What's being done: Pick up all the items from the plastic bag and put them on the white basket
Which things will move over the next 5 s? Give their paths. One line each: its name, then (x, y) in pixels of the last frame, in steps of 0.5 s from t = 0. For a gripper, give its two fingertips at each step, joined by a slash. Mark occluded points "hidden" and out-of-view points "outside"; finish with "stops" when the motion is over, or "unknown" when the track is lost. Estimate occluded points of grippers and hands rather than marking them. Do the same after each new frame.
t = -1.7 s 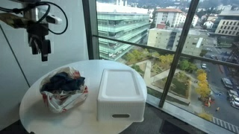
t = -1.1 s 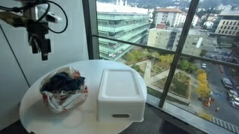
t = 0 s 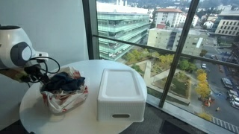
dark blue cloth: (63, 83) (63, 83) (64, 83) (72, 75) (93, 52) (116, 54) (121, 77) (118, 83) stops
gripper: (47, 85)/(36, 80) (62, 81)/(51, 79) (57, 89)/(52, 87) (67, 74)/(65, 74) (88, 43)/(86, 43) (115, 44)/(113, 44) (116, 81)/(114, 80) (106, 65)/(101, 64) (79, 66)/(73, 64) (56, 83)/(48, 78) (48, 97)/(37, 94)

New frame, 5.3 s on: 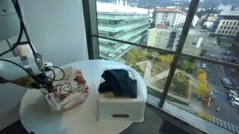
grey and peach cloth: (67, 89) (67, 89) (67, 89) (67, 90) (69, 87) (75, 79) (86, 52) (113, 49) (129, 76) (129, 77) (130, 79)
pink cloth: (75, 86) (75, 86) (75, 86) (75, 86) (76, 85) (78, 86) stops
white and red plastic bag: (65, 89) (65, 89) (65, 89) (65, 90) (68, 89) (72, 87) stops
gripper: (50, 92)/(40, 89) (60, 83)/(50, 80) (65, 89)/(56, 88) (64, 98)/(56, 97) (64, 94)/(62, 94) (71, 77)/(69, 77) (82, 48)/(80, 47) (111, 41)/(109, 40) (121, 69)/(121, 68) (111, 57)/(108, 56) (83, 55)/(79, 51)

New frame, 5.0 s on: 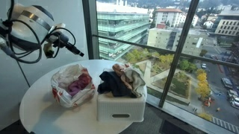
gripper: (83, 55)/(79, 51) (68, 75)/(62, 70) (60, 92)/(53, 88) (69, 84)/(61, 82) (75, 87)/(67, 86) (77, 91)/(72, 90) (78, 90)/(78, 90) (78, 76)/(77, 76) (84, 51)/(83, 50) (77, 70)/(76, 70) (79, 83)/(74, 82)

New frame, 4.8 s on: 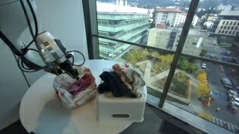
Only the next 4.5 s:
pink cloth: (82, 85) (82, 85) (82, 85) (82, 85) (82, 83) (82, 77) (81, 68) (92, 57) (111, 57) (117, 64)
gripper: (78, 79)/(75, 78) (80, 84)/(74, 81) (85, 86)/(81, 82) (84, 86)/(83, 85) (86, 80)/(85, 80) (79, 82)/(79, 81) (79, 67)/(79, 67) (95, 46)/(94, 46) (120, 48)/(120, 48) (119, 63)/(117, 62)

